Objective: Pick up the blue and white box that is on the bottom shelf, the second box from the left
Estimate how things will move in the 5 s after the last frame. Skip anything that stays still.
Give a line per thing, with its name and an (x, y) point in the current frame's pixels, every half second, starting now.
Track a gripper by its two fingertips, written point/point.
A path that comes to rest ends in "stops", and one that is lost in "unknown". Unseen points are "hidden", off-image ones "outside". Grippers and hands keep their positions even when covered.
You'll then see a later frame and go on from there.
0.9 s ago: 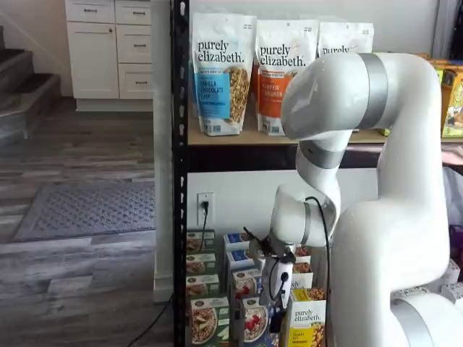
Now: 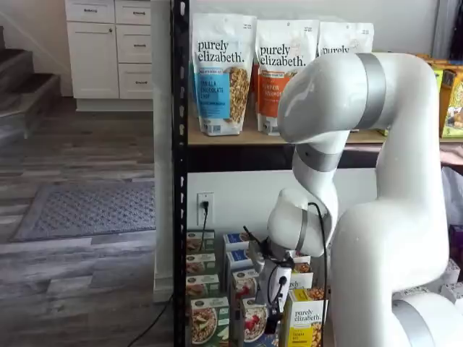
robot gripper: (269, 333)/(271, 319) (268, 333)/(270, 319) (265, 330)/(266, 316) (265, 327)/(266, 313) (265, 324)/(265, 311) (264, 322)/(264, 309) (263, 320)/(263, 308) (262, 319)/(262, 307) (263, 322)/(263, 309) (264, 324)/(264, 312) (265, 326)/(264, 315)

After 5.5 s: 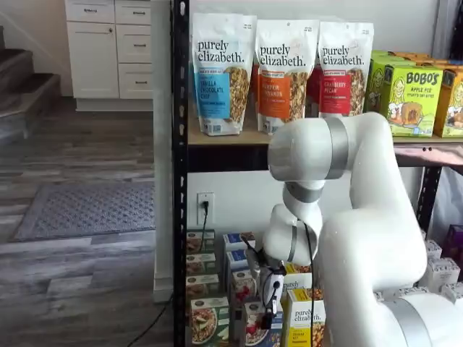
blue and white oatmeal box: (261, 330) (261, 330) (261, 330) (262, 331) (262, 332) (265, 335) (268, 336) (272, 328) (275, 319) (279, 309) (282, 304)
robot gripper: (265, 328)/(265, 318) (266, 330)/(265, 320) (264, 330)/(264, 322) (264, 330)/(264, 322) (264, 330)/(264, 323) (266, 333)/(266, 326) (270, 333)/(269, 326) (274, 322)/(273, 315) (278, 308)/(276, 302) (282, 295)/(280, 289) (284, 286)/(283, 280)

